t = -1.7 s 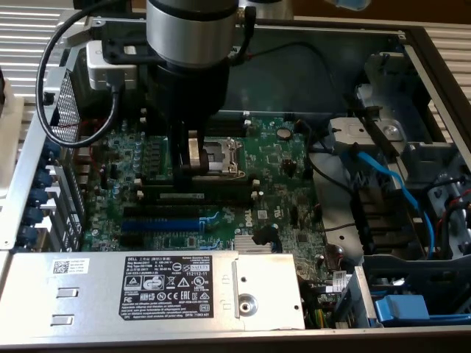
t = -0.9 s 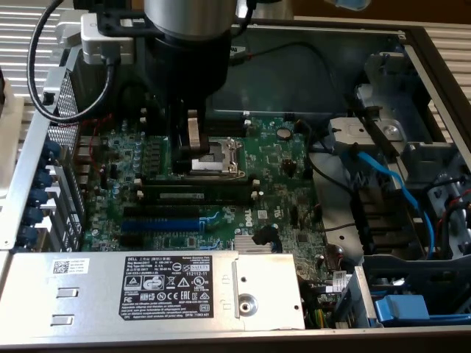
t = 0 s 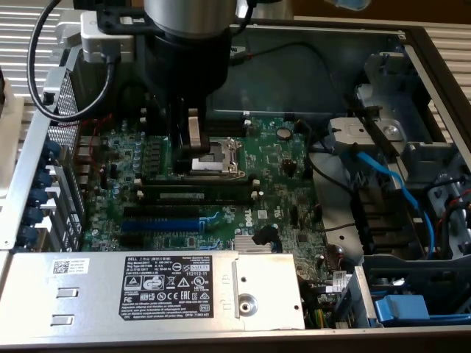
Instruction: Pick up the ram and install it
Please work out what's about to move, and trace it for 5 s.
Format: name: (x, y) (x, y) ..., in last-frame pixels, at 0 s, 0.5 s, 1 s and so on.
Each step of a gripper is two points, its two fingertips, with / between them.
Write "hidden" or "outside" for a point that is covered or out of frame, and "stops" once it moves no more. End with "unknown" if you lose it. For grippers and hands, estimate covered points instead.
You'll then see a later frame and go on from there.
gripper: (180, 174)/(180, 174) (188, 174)/(188, 174) stops

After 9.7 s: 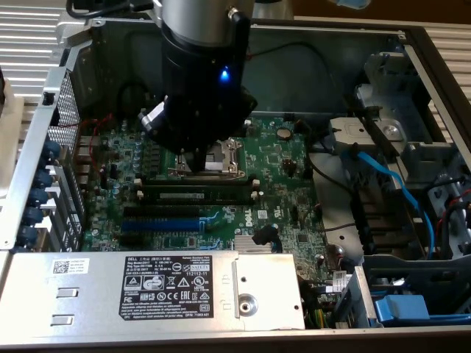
gripper: (194, 173)/(194, 173) (195, 175)/(195, 175) (196, 176)/(196, 176) (197, 176)/(197, 176) (204, 176)/(204, 176) stops

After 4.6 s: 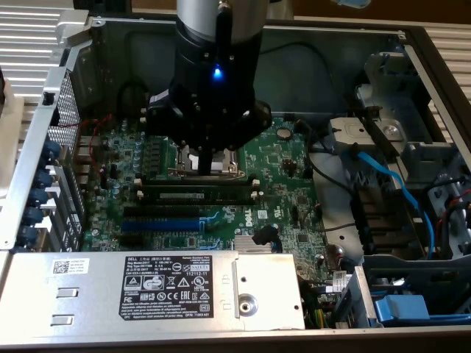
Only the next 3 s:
gripper: (203, 174)/(203, 174) (203, 175)/(203, 175) (203, 177)/(203, 177) (203, 177)/(203, 177) (210, 178)/(210, 178) (214, 181)/(214, 181) (217, 183)/(217, 183)

